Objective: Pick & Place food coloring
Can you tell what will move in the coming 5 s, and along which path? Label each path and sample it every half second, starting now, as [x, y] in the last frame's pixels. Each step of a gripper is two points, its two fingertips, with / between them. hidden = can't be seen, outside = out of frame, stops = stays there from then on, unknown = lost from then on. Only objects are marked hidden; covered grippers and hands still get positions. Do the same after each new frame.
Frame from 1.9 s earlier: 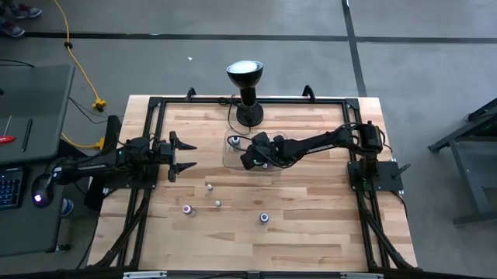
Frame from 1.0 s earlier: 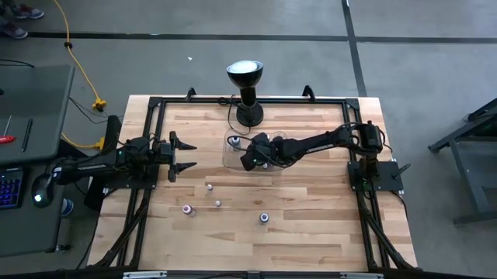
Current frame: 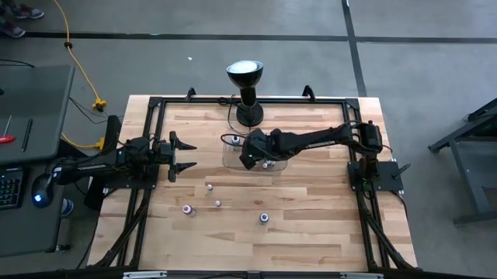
robot's right gripper: [254, 147]/[257, 145] [243, 145]/[245, 142] [232, 173]/[233, 165] [213, 192]/[212, 178] [209, 193]/[209, 181] [210, 194]/[210, 182] [213, 188]/[213, 176] [210, 186]/[210, 174] [208, 198]/[216, 188] [206, 194]/[216, 186] [208, 193]/[217, 185]

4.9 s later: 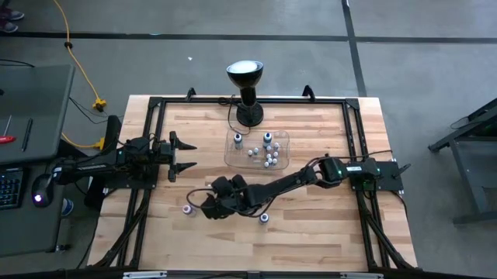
robot's right gripper: [208, 193]/[217, 185] [205, 195]/[214, 188] [206, 191]/[215, 184] [206, 188]/[215, 182] [206, 187]/[213, 182] [207, 187]/[212, 184] [208, 187]/[211, 186] [207, 188]/[209, 186] [204, 183]/[206, 181] [210, 180]/[212, 177] [226, 164]/[228, 161]

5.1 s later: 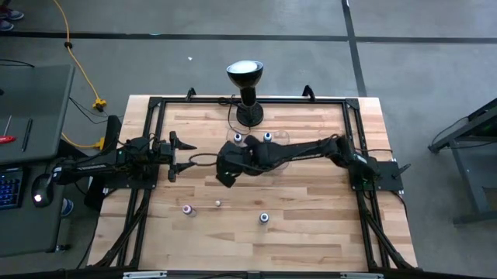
robot's right gripper: [230, 160]/[232, 157] [250, 156]/[252, 154] [255, 149]/[257, 148] [253, 157]/[256, 155] [253, 156]/[255, 154] [253, 156]/[255, 155] [253, 155]/[256, 153] stops

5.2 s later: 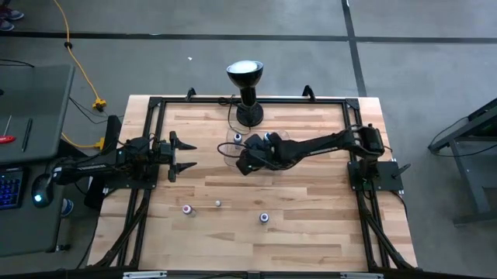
robot's right gripper: [249, 151]/[254, 147] [234, 166]/[237, 159] [229, 188]/[231, 181] [220, 204]/[219, 197] [221, 211]/[220, 200] [217, 210]/[216, 199] [218, 208]/[217, 199] [218, 206]/[217, 201] [216, 204]/[216, 202] [210, 188]/[210, 186] [217, 160]/[218, 158]

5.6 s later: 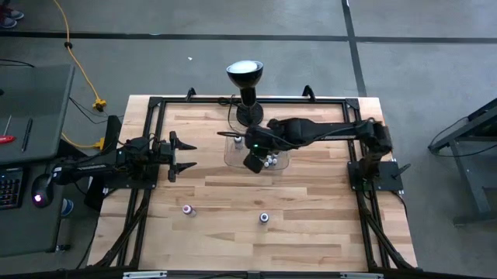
robot's right gripper: [253, 149]/[254, 147] [259, 151]/[261, 149] [259, 154]/[261, 153] [259, 155]/[261, 153] [259, 155]/[261, 153] [258, 156]/[261, 153] [257, 156]/[262, 152] [256, 155]/[260, 150] [265, 172]/[268, 166] [277, 187]/[279, 181] [285, 203]/[286, 198]

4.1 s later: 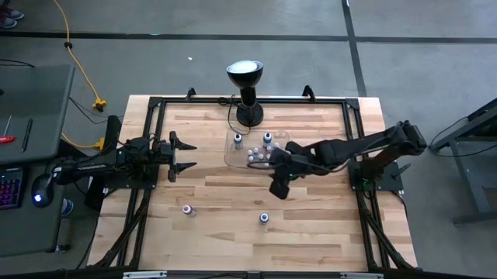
large blue food coloring bottle: [264, 219] [264, 219] [264, 219] [264, 219] [264, 219] [263, 220] [262, 220] [262, 220] [262, 220] [260, 217] [247, 212]
robot's right gripper: [268, 175]/[271, 168] [280, 192]/[282, 186] [284, 206]/[284, 200] [276, 214]/[274, 207] [266, 220]/[263, 207] [266, 224]/[263, 212] [262, 227]/[259, 214] [260, 227]/[258, 215] [260, 226]/[258, 217] [258, 222]/[257, 216] [245, 218]/[245, 212]

